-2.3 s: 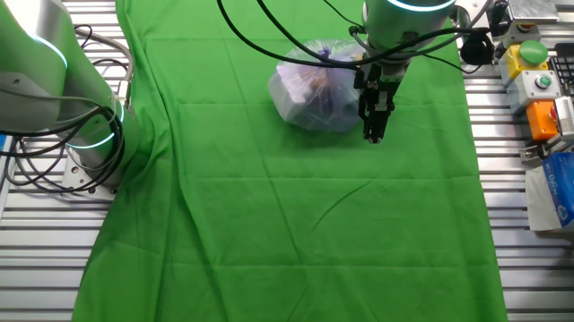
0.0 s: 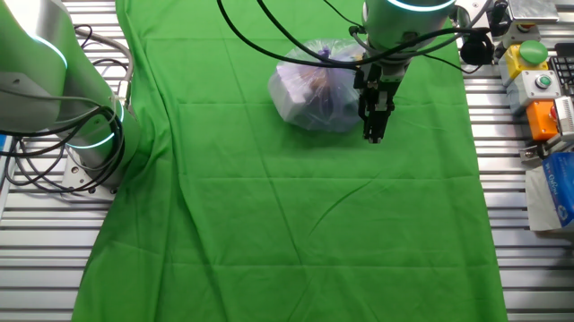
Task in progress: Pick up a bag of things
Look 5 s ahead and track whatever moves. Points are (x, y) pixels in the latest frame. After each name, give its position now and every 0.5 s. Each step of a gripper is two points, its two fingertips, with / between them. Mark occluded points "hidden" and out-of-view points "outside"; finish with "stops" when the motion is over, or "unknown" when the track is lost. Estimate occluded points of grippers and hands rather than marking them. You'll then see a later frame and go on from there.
gripper: (364, 89)/(368, 137) (364, 91)/(369, 136) (361, 104)/(368, 128) (365, 115)/(365, 117) stops

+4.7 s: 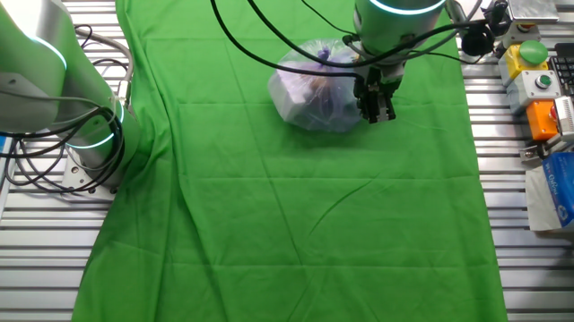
gripper: (365, 115)/(365, 115) (366, 116)/(366, 116) (365, 115)/(365, 115) (365, 115)/(365, 115) (365, 115)/(365, 115) (366, 115)/(366, 115) (363, 108)/(363, 108) (345, 87)/(345, 87) (329, 66)/(329, 66) (325, 56)/(325, 56) (325, 56)/(325, 56)

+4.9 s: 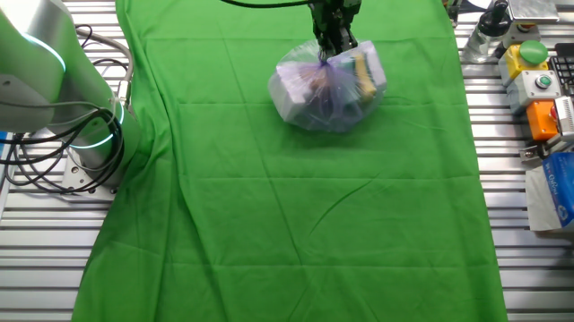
gripper: (325, 56)/(325, 56) (325, 56)/(325, 56) (325, 56)/(325, 56) (315, 43)/(320, 49) (319, 40)/(324, 47) (323, 48)/(328, 55) (323, 46)/(333, 58) (322, 50)/(332, 63) stops

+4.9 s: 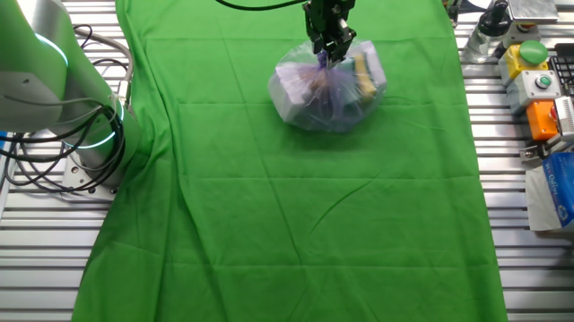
translucent purple plastic bag of items: (327, 87) (327, 87) (327, 87) (325, 87) (323, 80) (314, 80) (311, 75) (310, 71) (309, 69) (300, 65) (309, 53)
gripper: (317, 51)/(331, 66) (319, 56)/(326, 64) (322, 60)/(323, 61) (319, 52)/(321, 54) (310, 40)/(312, 41) (302, 35)/(304, 37) (299, 27)/(301, 29) (300, 20)/(302, 22) (298, 16)/(300, 18) (295, 9)/(297, 11) outside

